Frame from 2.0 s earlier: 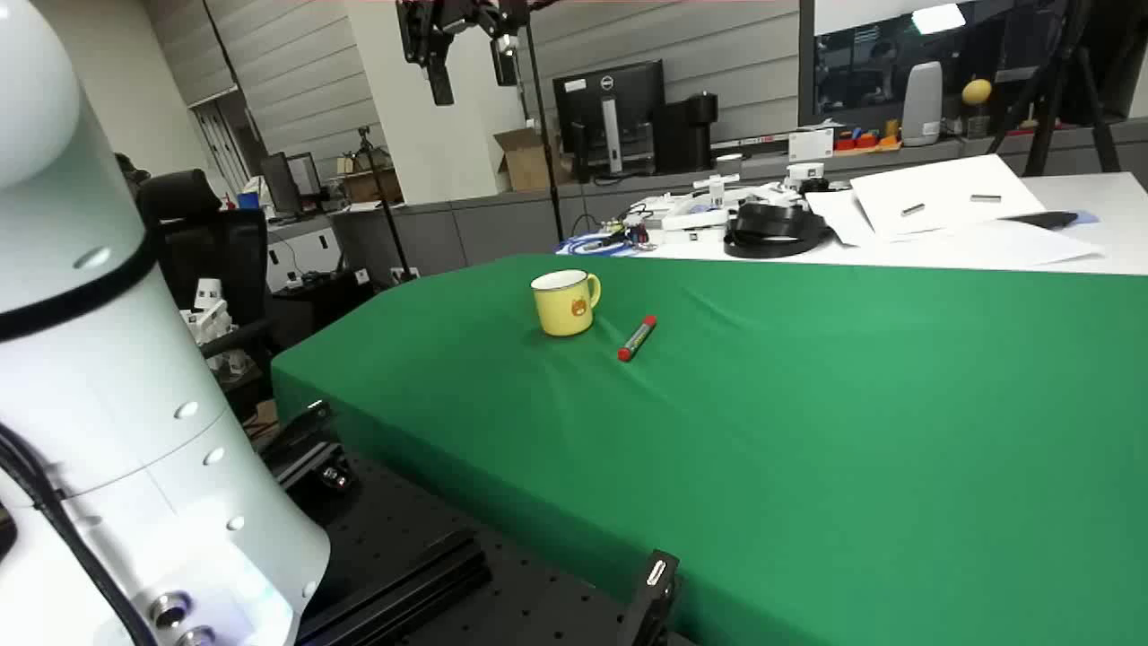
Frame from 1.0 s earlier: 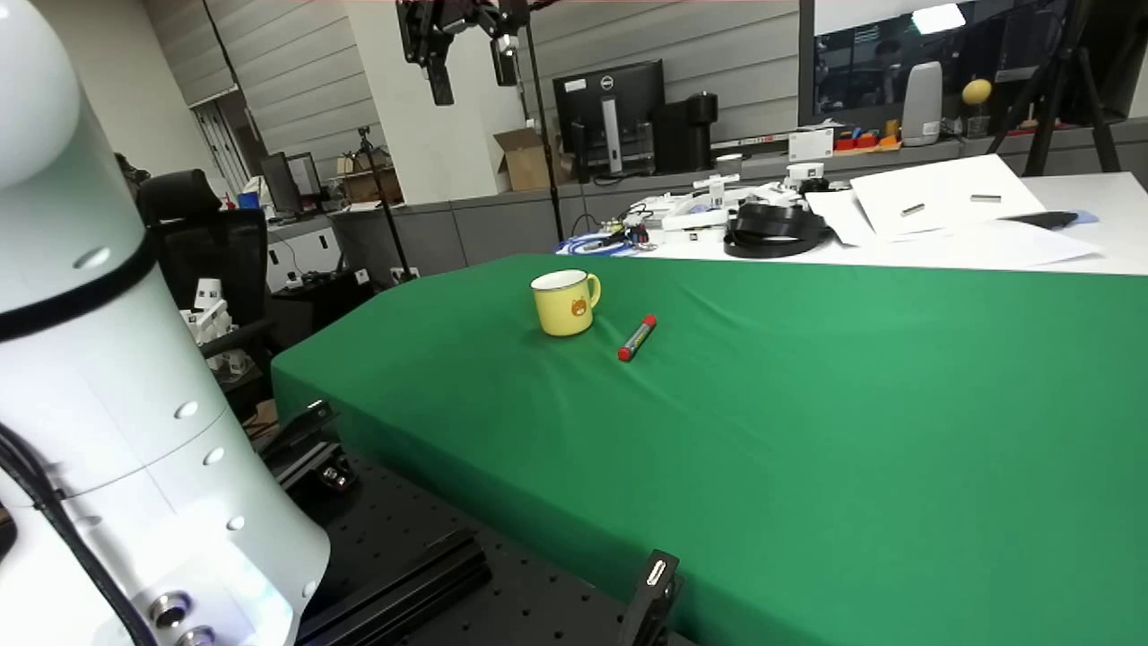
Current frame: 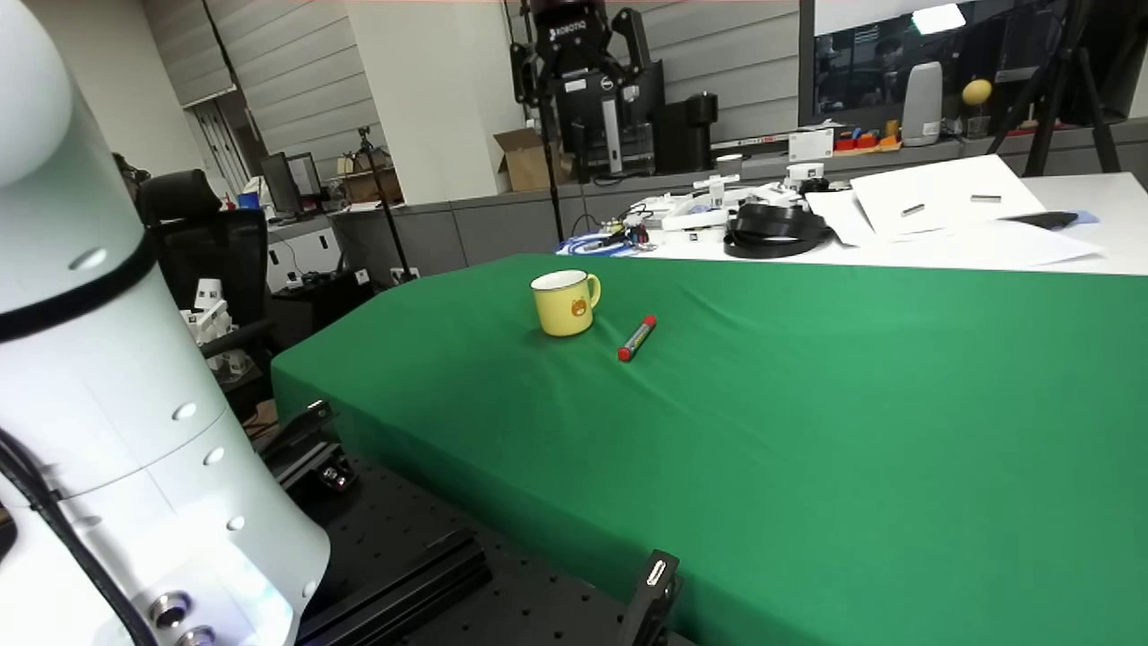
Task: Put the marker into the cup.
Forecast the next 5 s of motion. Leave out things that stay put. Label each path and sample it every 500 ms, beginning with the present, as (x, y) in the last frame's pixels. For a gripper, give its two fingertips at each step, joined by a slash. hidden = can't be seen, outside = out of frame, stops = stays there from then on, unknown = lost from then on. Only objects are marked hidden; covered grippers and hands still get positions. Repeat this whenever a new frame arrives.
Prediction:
gripper: (626, 126)/(557, 140) (654, 162)/(589, 172) (654, 155)/(589, 166) (657, 181)/(594, 190) (651, 271)/(593, 274) (643, 325)/(588, 324) (653, 328)/(597, 327) (659, 333)/(611, 331) (646, 338)/(628, 337) (638, 335)/(635, 335) (645, 339)/(612, 336)

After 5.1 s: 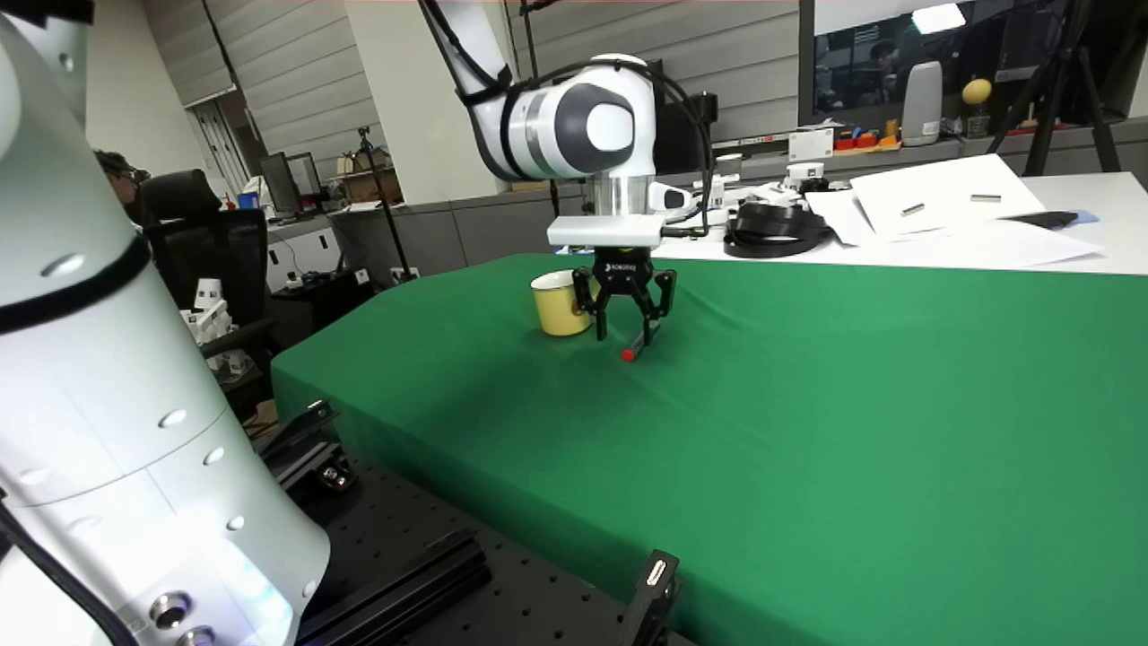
red marker: (640, 337) (632, 336) (630, 328) (624, 298) (607, 271) (591, 258) (578, 238) (564, 220) (555, 235) (552, 266) (558, 298)
gripper: (647, 341)/(606, 338) (639, 347)/(610, 345) (632, 347)/(619, 346) (624, 307)/(611, 303) (604, 263)/(592, 260) (581, 265)/(571, 263) (571, 235)/(561, 234) (559, 211)/(549, 210) (549, 226)/(539, 224) (549, 254)/(540, 252) (565, 240)/(538, 234)

